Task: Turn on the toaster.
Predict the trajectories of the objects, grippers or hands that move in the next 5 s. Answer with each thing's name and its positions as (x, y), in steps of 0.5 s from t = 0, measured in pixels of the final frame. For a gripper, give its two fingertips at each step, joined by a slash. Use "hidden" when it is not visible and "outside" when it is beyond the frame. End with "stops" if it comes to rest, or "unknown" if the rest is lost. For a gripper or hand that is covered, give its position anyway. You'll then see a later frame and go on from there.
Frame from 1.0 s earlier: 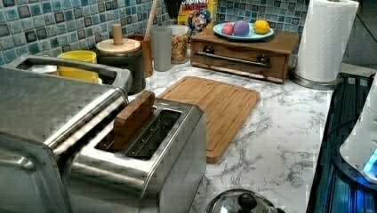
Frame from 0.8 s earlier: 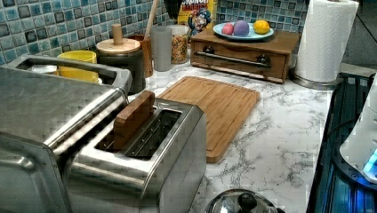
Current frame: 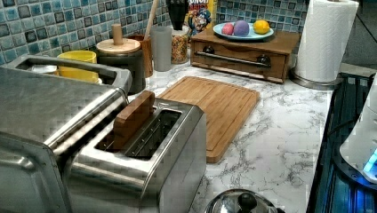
brown wooden toast slice: (134, 124) (134, 124) (134, 124) (134, 124) (134, 124) (134, 124) (134, 126) (133, 131) (130, 141) stops
black robot gripper: (177, 30)/(179, 28) (179, 36)/(181, 34) (178, 49)/(180, 47) (195, 81)/(197, 80) (196, 98)/(197, 95) (191, 95)/(193, 93) (185, 103)/(187, 100) (182, 114)/(185, 112) (180, 128)/(183, 125) stops

